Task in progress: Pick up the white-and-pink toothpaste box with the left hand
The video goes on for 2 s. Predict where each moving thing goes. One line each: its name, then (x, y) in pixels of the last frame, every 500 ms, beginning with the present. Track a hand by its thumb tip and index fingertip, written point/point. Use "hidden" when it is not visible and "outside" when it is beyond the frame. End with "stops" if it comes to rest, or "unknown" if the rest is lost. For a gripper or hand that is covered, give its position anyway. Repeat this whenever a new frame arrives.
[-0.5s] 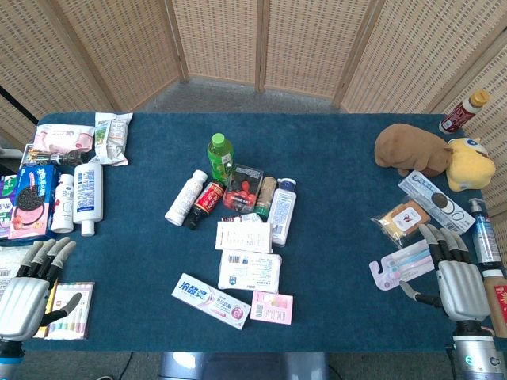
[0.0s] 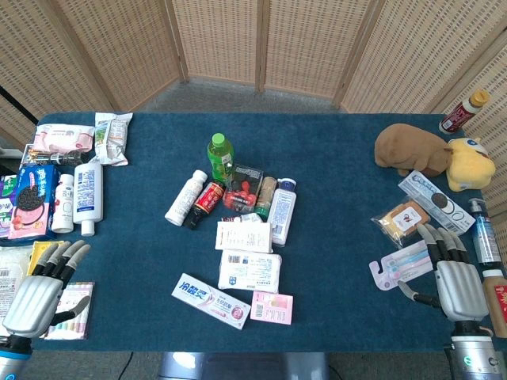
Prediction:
white-and-pink toothpaste box: (211, 301) (211, 301) (211, 301) (208, 295) (191, 274)
white wipes pack: (250, 271) (250, 271) (250, 271) (249, 268) (248, 257)
white carton with printed text: (244, 237) (244, 237) (244, 237) (243, 234) (241, 224)
left robot hand: (88, 298)/(89, 246) (127, 306)/(141, 258) (173, 310)/(193, 270) (191, 303)/(204, 276) (177, 287)/(186, 257)
right robot hand: (398, 282)/(419, 225) (410, 286)/(434, 228) (423, 292)/(451, 234) (430, 296)/(460, 238) (425, 294)/(455, 236)

